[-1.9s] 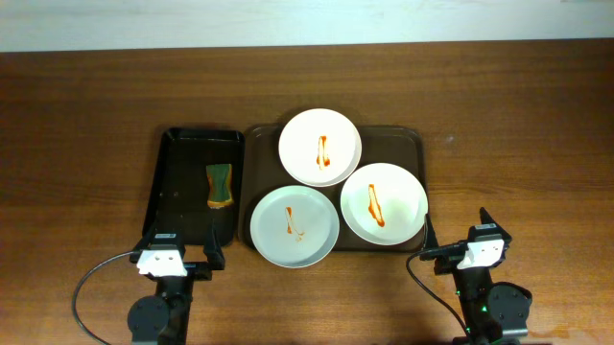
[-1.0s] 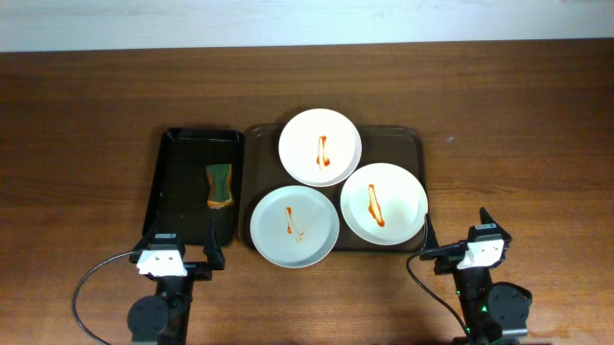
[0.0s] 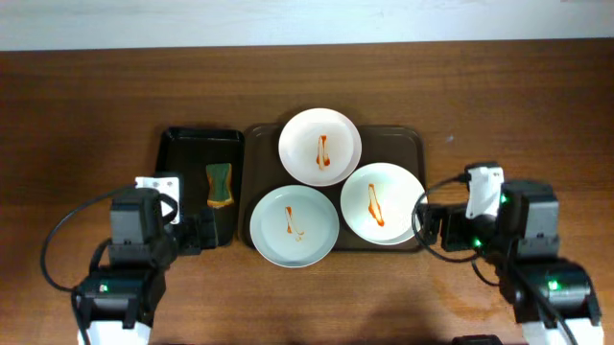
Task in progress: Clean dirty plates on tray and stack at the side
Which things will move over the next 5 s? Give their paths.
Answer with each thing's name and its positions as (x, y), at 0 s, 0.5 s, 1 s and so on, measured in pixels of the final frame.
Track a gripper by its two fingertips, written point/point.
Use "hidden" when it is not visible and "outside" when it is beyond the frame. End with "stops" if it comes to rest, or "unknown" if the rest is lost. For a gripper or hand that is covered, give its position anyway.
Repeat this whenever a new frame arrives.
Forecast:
green and yellow sponge: (220, 186) (220, 186) (220, 186) (220, 185) (220, 186) (218, 197) (217, 167) (203, 121) (200, 114) (233, 143) (275, 179)
robot's left gripper: (159, 217)/(211, 213) (185, 167)/(218, 165) (208, 184)/(235, 184) (215, 186)/(228, 186) (216, 185)/(227, 184) (218, 187)/(218, 187) (214, 175)/(214, 175) (199, 125)/(199, 125) (196, 120)/(196, 120) (216, 170)/(216, 170) (221, 180)/(221, 180)
robot's right gripper: (418, 208)/(465, 203) (349, 216)/(380, 206) (325, 219)/(351, 218) (325, 220)/(351, 218) (326, 221)/(352, 219) (328, 225)/(353, 224) (333, 227)/(341, 227) (336, 226)/(337, 226) (336, 225)/(336, 225) (340, 217)/(340, 217) (340, 217)/(341, 217)

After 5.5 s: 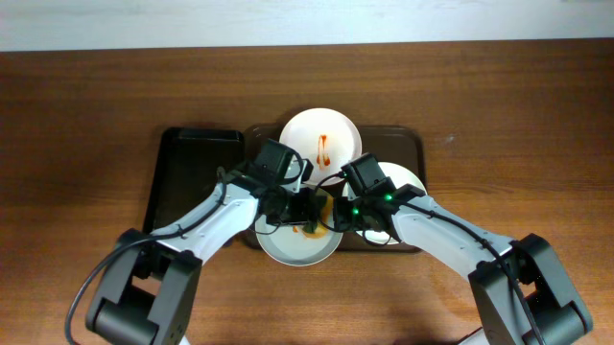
green and yellow sponge: (317, 215) (285, 214) (227, 190) (217, 189) (217, 189) (217, 189) (217, 189) (217, 189) (217, 189) (217, 190) (244, 187)
pale blue plate: (298, 225) (298, 225) (312, 222) (329, 222) (336, 198) (331, 172) (346, 165) (441, 155) (482, 181) stops
cream white plate: (385, 203) (385, 203) (385, 203) (385, 203) (385, 203) (385, 203) (385, 203) (385, 203) (385, 203) (385, 203) (369, 211)
robot's left gripper: (318, 217)/(318, 217) (282, 210)/(282, 210) (217, 181)/(217, 181) (212, 190)/(212, 190) stops
robot's right gripper: (340, 217)/(341, 217) (341, 218)/(341, 218) (348, 215)/(348, 215) (367, 200)/(367, 200) (361, 168)/(361, 168) (361, 158)/(361, 158) (359, 158)/(359, 158) (508, 163)/(508, 164) (512, 184)/(525, 192) (414, 205)/(431, 210) (408, 228)/(409, 228)

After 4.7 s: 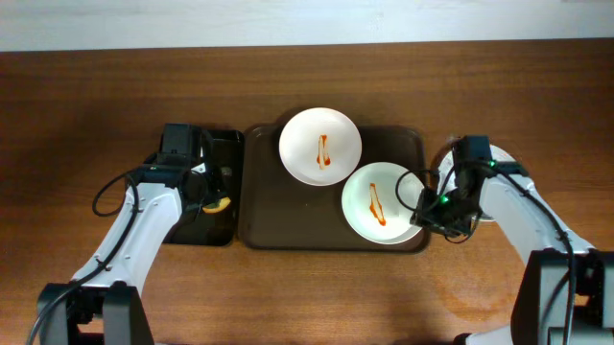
green and yellow sponge: (217, 191) (262, 185) (302, 197) (339, 220) (340, 218) (295, 185) (330, 215) (311, 213) (282, 199) (277, 198) (269, 195)
cream white plate: (385, 203) (359, 215) (349, 220) (349, 220) (349, 220) (348, 220) (348, 220) (348, 220) (349, 219) (370, 212) (408, 202)
robot's left gripper: (211, 192)/(211, 192) (230, 188)/(230, 188) (340, 206)/(340, 206) (373, 236)/(373, 236) (336, 214)/(336, 214) (293, 186)/(293, 186) (337, 220)/(337, 220) (311, 217)/(311, 217) (280, 193)/(280, 193) (262, 195)/(262, 195) (262, 195)/(262, 195)
robot's right gripper: (412, 223)/(427, 228) (394, 231)/(394, 231) (389, 231)/(389, 231) (389, 231)/(389, 231) (389, 231)/(389, 231) (388, 232)/(388, 232) (388, 232)/(388, 232) (387, 232)/(387, 232) (388, 232)/(388, 232) (404, 229)/(404, 229) (455, 196)/(455, 196)

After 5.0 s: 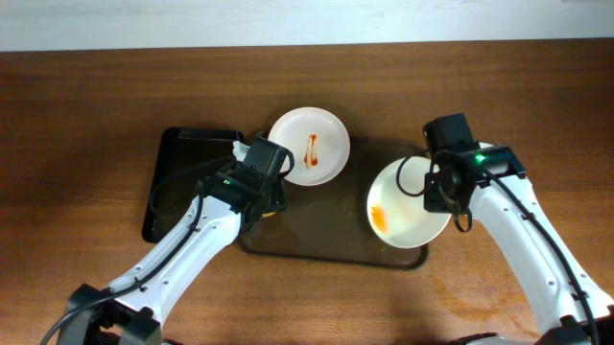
green and yellow sponge: (269, 196) (271, 195) (272, 195) (278, 195) (323, 200) (331, 207) (300, 203) (261, 193) (256, 193) (256, 192) (252, 186)
cream white plate: (409, 202) (400, 199) (397, 193) (399, 193) (373, 206) (362, 208) (361, 211) (400, 192) (435, 162) (478, 179) (481, 180)
robot's left gripper: (262, 195)/(262, 195) (269, 193)/(269, 193) (270, 193)/(270, 193) (270, 193)/(270, 193) (322, 189)/(322, 189) (336, 218)/(336, 218) (304, 201)/(304, 201) (257, 193)/(257, 193) (251, 192)/(251, 192) (253, 192)/(253, 192) (242, 181)/(242, 181)
robot's right gripper: (453, 199)/(453, 199) (440, 191)/(440, 191) (438, 195)/(438, 195) (446, 187)/(446, 187) (412, 200)/(412, 200) (404, 208)/(404, 208) (401, 209)/(401, 209) (445, 178)/(445, 178) (474, 164)/(474, 164) (518, 183)/(532, 196) (370, 120)/(393, 117)

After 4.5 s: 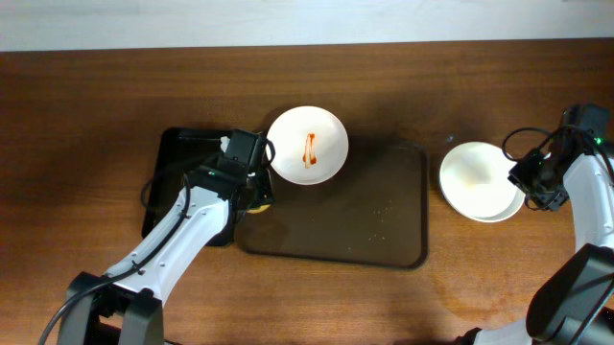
green and yellow sponge: (256, 192) (252, 185) (259, 179) (287, 178) (325, 192) (314, 194) (299, 193) (305, 190) (322, 179) (333, 170) (294, 198)
pale pink plate: (307, 145) (307, 145) (313, 160) (325, 191) (320, 186) (314, 181) (313, 181) (315, 184) (318, 188) (318, 188) (314, 194)
robot's left gripper: (253, 191)/(253, 191) (242, 181)/(242, 181) (245, 182)/(245, 182) (296, 182)/(296, 182) (327, 195)/(327, 195) (315, 194)/(315, 194) (292, 200)/(292, 200) (301, 208)/(301, 208) (321, 180)/(321, 180) (332, 172)/(332, 172) (287, 208)/(287, 208)
robot's right gripper: (512, 180)/(529, 195) (362, 120)/(385, 116) (346, 148)/(357, 147) (365, 193)/(365, 193) (354, 187)/(354, 187) (353, 193)/(353, 193) (348, 180)/(363, 182) (354, 189)/(354, 189) stops

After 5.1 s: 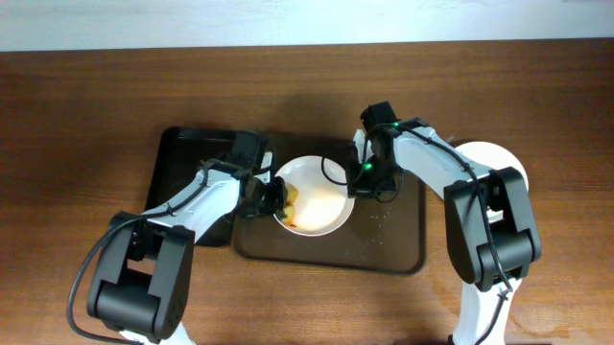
green and yellow sponge: (286, 203) (289, 195) (292, 186) (295, 181) (297, 178) (264, 180) (222, 183) (210, 185) (209, 180) (208, 180) (213, 184)
pale pink plate: (314, 196) (315, 195) (317, 195) (316, 195) (316, 195) (320, 194) (339, 185) (386, 165) (450, 164) (482, 180) (483, 181)
robot's left gripper: (281, 209)/(281, 209) (258, 175)/(258, 175) (288, 186)/(288, 186) (262, 178)/(262, 178) (294, 189)/(294, 189) (264, 175)/(264, 175) (214, 171)/(214, 171) (207, 191)/(207, 191) (205, 179)/(205, 179) (205, 175)/(205, 175) (204, 195)/(204, 195)
robot's right gripper: (352, 196)/(352, 196) (354, 196)/(355, 196) (356, 197)/(356, 197) (356, 198)/(356, 198) (356, 198)/(357, 198) (356, 198)/(356, 198) (405, 171)/(406, 171) (402, 150)/(403, 150) (529, 178)/(529, 178) (456, 172)/(485, 185) (445, 173)/(471, 183)

